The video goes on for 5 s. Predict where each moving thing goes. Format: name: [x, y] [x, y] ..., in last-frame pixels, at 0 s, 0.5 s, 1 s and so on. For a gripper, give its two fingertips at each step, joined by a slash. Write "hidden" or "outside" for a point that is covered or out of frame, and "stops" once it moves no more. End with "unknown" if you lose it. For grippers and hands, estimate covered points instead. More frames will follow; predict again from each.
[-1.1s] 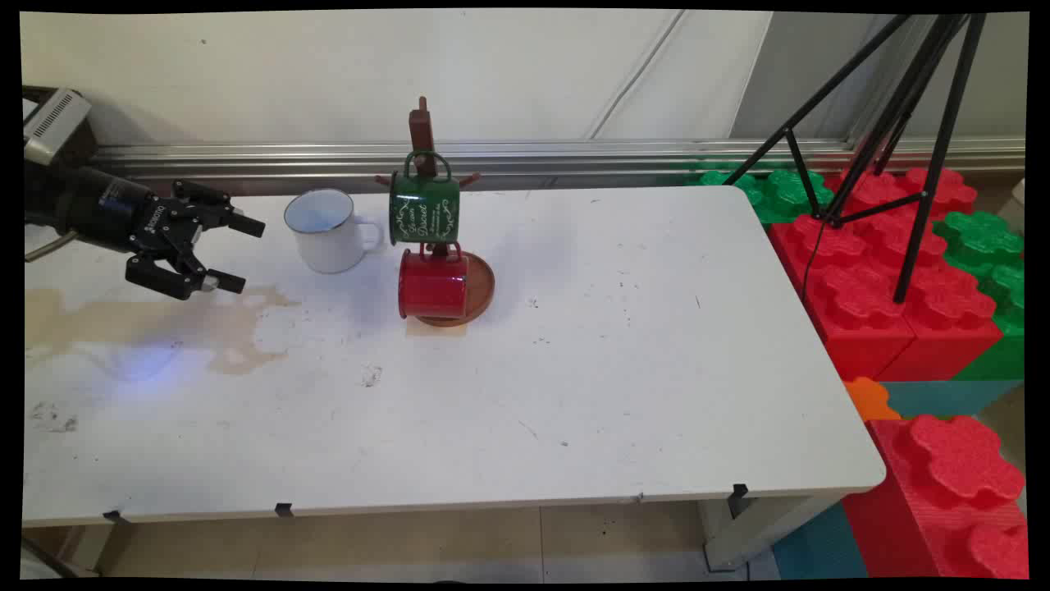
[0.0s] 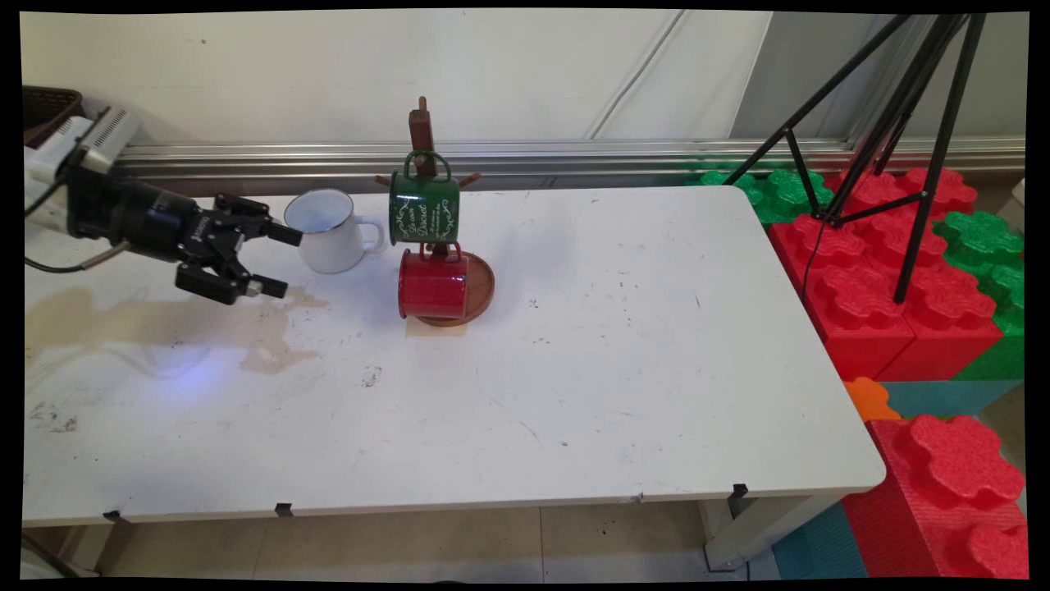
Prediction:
black two-finger gripper: [302, 240]/[285, 291] [325, 252]/[312, 303] [347, 270]/[336, 320] [360, 280]/[351, 328] [374, 284]/[366, 331] [392, 281]/[385, 324] [412, 279]/[404, 319] [427, 276]/[423, 315] [440, 279]/[436, 310] [441, 294]/[440, 304] [440, 298]/[438, 306]

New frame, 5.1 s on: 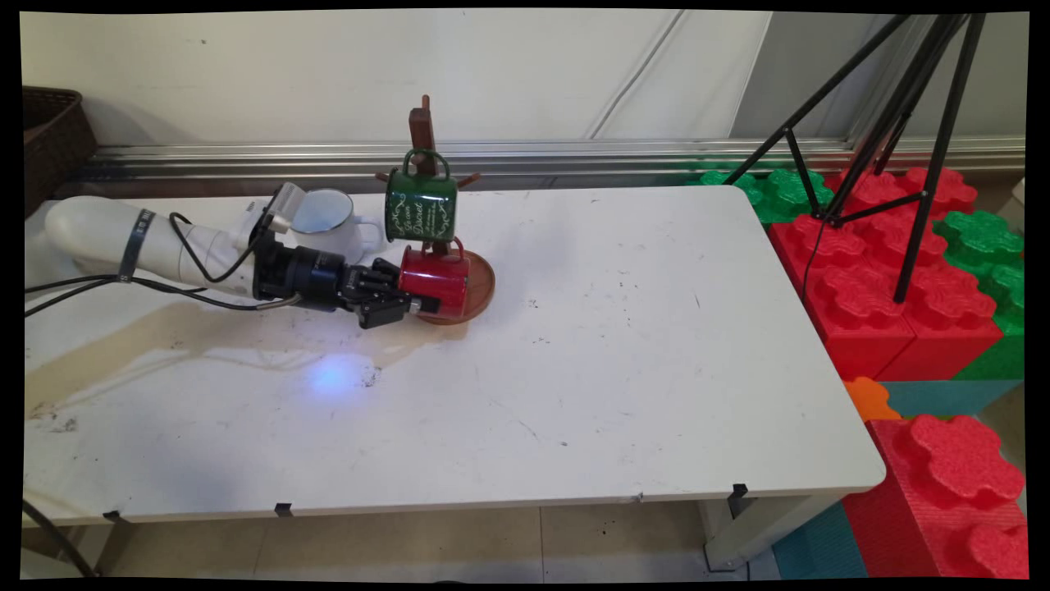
red mug: [433, 281] [429, 286] [414, 298] [386, 303] [345, 302] [300, 297] [267, 290] [240, 295] [225, 306] [221, 315] [221, 318]
black two-finger gripper: [440, 299]/[438, 307] [435, 305]/[434, 313] [418, 320]/[416, 328] [389, 328]/[387, 336] [346, 327]/[343, 335] [299, 325]/[296, 333] [263, 320]/[260, 328] [235, 323]/[231, 332] [219, 334]/[214, 341] [214, 343]/[209, 349] [215, 346]/[210, 353]

